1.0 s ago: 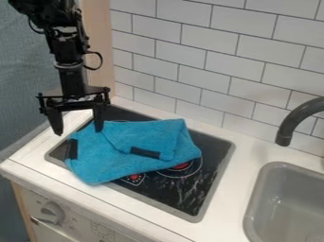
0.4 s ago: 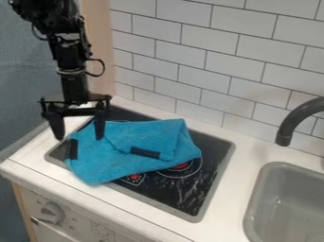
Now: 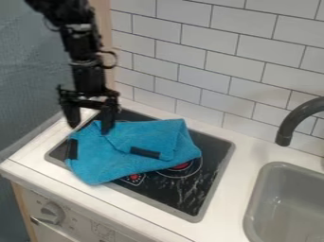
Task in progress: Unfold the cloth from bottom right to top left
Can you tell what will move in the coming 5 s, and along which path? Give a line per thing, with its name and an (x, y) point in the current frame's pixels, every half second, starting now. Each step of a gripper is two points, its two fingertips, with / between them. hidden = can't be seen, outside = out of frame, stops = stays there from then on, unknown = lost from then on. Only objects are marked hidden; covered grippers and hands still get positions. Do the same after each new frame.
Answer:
blue cloth with black strips: (130, 149) (130, 149) (130, 149) (130, 149) (130, 149) (130, 149) (130, 152) (133, 146) (132, 140) (130, 141) (129, 139)
black robot gripper: (74, 127)/(105, 134) (105, 125)/(124, 143) (133, 127)/(144, 148) (135, 133)/(145, 150) (138, 138)/(145, 151) (140, 143)/(145, 153) (143, 150)/(145, 154) (145, 116)/(147, 120) (141, 100)/(143, 104) (136, 106)/(138, 110) (136, 107)/(138, 111)

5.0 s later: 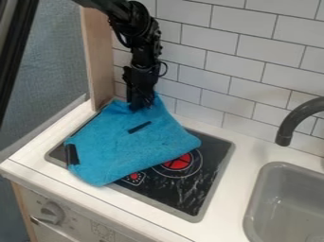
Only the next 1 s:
black robot gripper: (136, 107)/(138, 111) (130, 102)/(142, 115) (124, 100)/(140, 116)

